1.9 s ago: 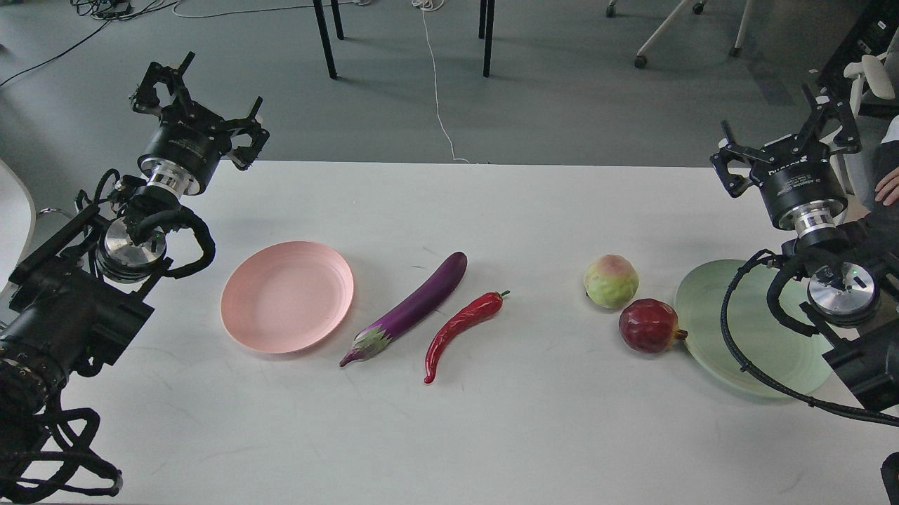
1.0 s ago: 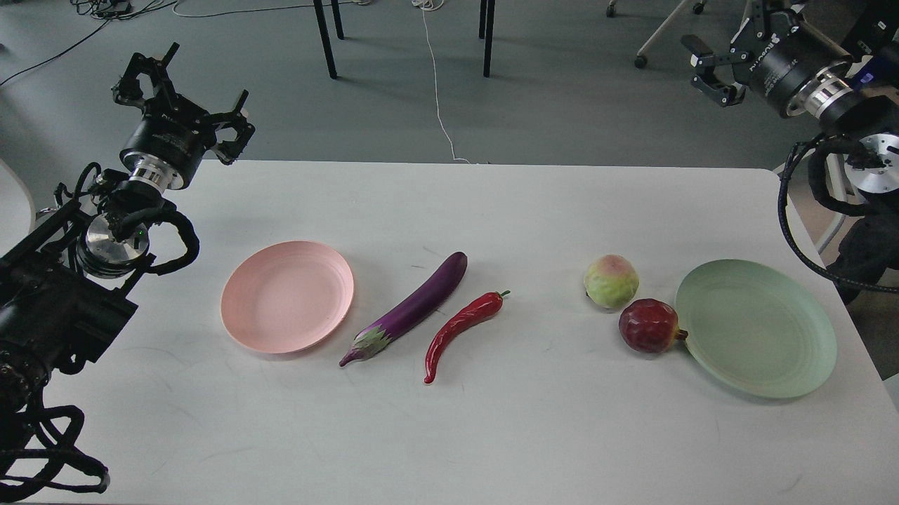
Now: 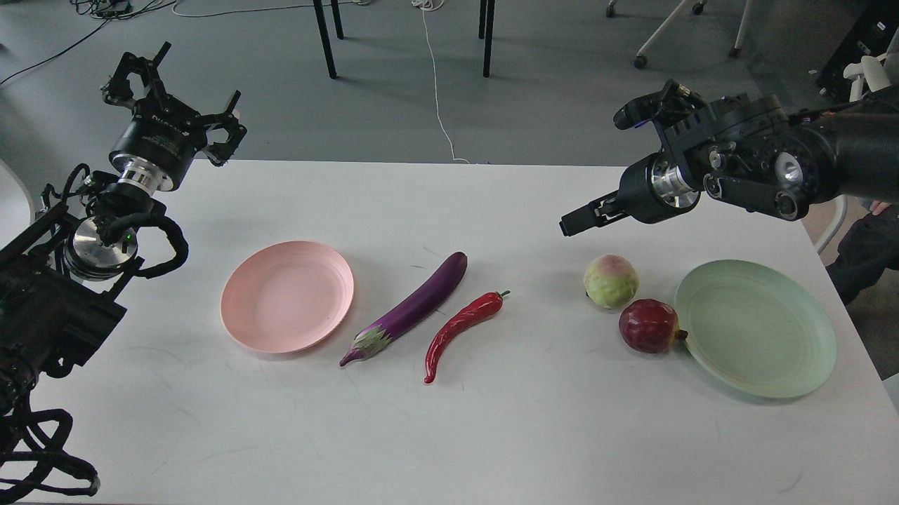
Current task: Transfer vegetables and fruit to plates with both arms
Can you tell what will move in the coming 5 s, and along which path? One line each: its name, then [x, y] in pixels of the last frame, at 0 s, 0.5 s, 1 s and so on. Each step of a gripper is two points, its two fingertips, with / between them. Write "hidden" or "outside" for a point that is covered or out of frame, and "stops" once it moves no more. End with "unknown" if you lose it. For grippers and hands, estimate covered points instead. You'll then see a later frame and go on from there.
green-pink peach: [611, 282] [611, 282] [610, 285] [609, 287] [614, 288] [622, 289] [617, 290] [646, 242] [727, 284] [742, 309] [728, 313]
robot's left gripper: [170, 47]/[236, 90] [174, 53]/[238, 96] [174, 55]/[238, 97] [173, 56]/[237, 98] [170, 55]/[235, 98] [171, 55]/[236, 98] [170, 56]/[235, 98] [166, 54]/[231, 97] [170, 53]/[235, 96] [179, 54]/[243, 98] [198, 55]/[257, 102]
robot's right gripper: [564, 228]/[612, 211] [568, 271]/[613, 254] [581, 275]/[625, 254] [578, 279]/[619, 259] [584, 287]/[625, 268] [599, 288]/[643, 272] [592, 288]/[625, 276] [607, 233]/[639, 223] [718, 269]/[755, 270] [715, 304]/[760, 306] [711, 293]/[761, 295]

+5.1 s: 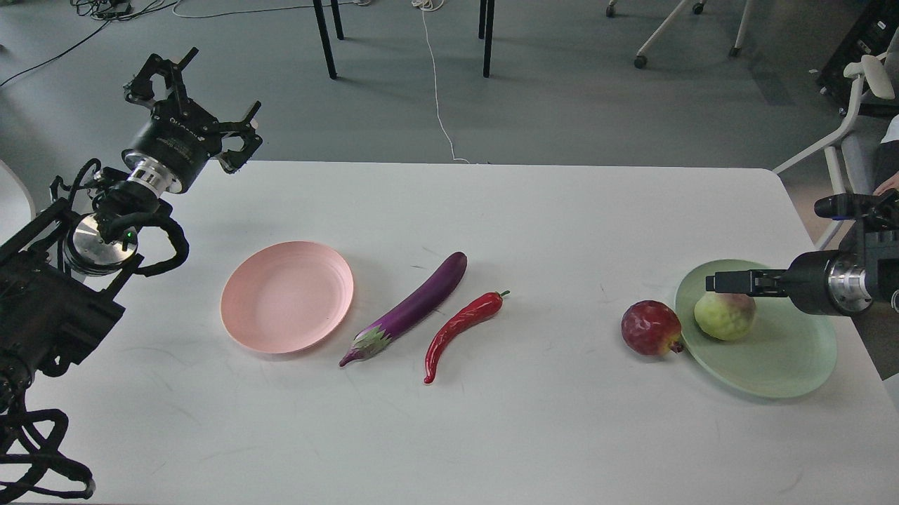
dark red pomegranate: [652, 328] [652, 328] [652, 328] [652, 328] [652, 328] [651, 327] [638, 312] [732, 326] [777, 364] [786, 354] [785, 362]
robot's left gripper: [198, 53]/[257, 101] [231, 38]/[273, 99] [246, 30]/[284, 94] [229, 29]/[277, 91] [219, 31]/[271, 90] [221, 35]/[272, 94] [222, 41]/[272, 99] [218, 39]/[269, 98] [225, 41]/[275, 99] stops
robot's right gripper: [707, 281]/[756, 285] [676, 173]/[719, 187] [601, 219]/[643, 220] [591, 278]/[633, 253] [608, 319]/[646, 286] [628, 339]/[663, 309] [610, 314]/[636, 292] [695, 317]/[726, 299] [754, 369]/[788, 352] [757, 354]/[795, 338] [747, 350]/[795, 330]

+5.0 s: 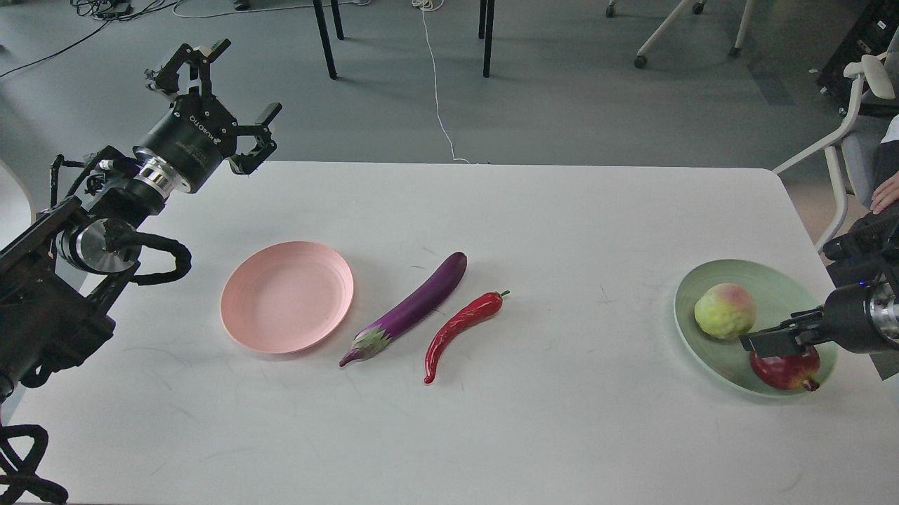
purple eggplant: [409, 310] [409, 310] [409, 310] [408, 309] [407, 308] [406, 306] [395, 283] [377, 245] [281, 287] [279, 292] [292, 300]
robot's left gripper: [229, 45]/[279, 103] [247, 61]/[289, 120] [384, 104]/[378, 155] [445, 261]/[404, 247] [439, 313]/[415, 285] [427, 310]/[412, 293] [424, 303]/[415, 293] [403, 235]/[393, 228] [285, 287]/[274, 280] [294, 290]/[266, 274] [299, 269]/[264, 247]
robot's right gripper: [746, 348]/[794, 328] [659, 184]/[705, 185] [606, 107]/[626, 145] [696, 89]/[661, 143] [717, 105]/[672, 155] [712, 104]/[668, 154] [714, 103]/[670, 153] [720, 96]/[674, 146] [726, 89]/[679, 139] [726, 89]/[678, 139] [733, 85]/[684, 135]

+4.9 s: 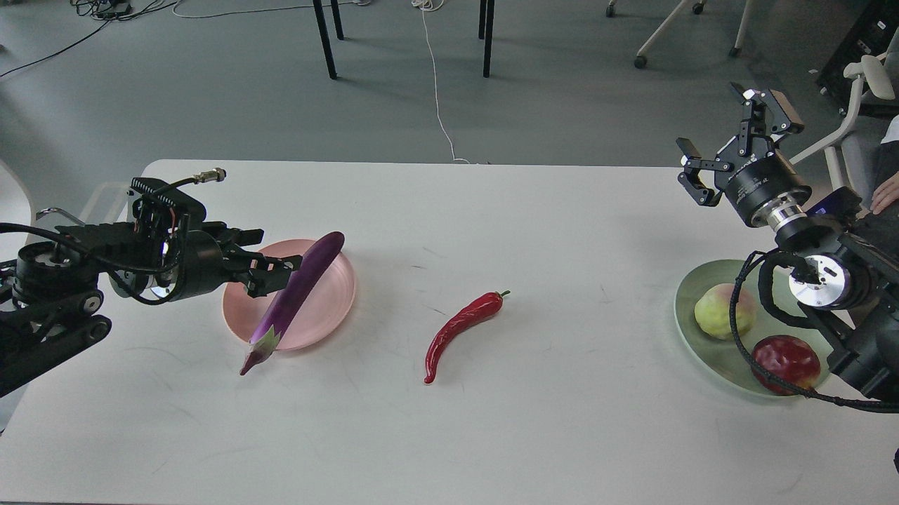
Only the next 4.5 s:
red chili pepper: [461, 325] [461, 325] [460, 325] [460, 325] [459, 324] [449, 299] [377, 279] [310, 284] [317, 305] [320, 309]
robot's left gripper: [298, 270]/[262, 248] [415, 275]/[385, 243] [472, 342]/[446, 303] [464, 341]/[443, 315] [459, 334]/[449, 321] [448, 311]/[442, 304] [320, 272]/[312, 264] [302, 293]/[285, 280] [324, 290]/[286, 262] [312, 129]/[281, 157]
robot's right gripper: [729, 86]/[680, 137] [742, 87]/[692, 137] [779, 108]/[718, 152] [783, 105]/[722, 149] [785, 104]/[723, 148] [786, 101]/[724, 146] [785, 101]/[723, 145] [784, 101]/[722, 146] [782, 100]/[721, 145] [786, 81]/[722, 127]

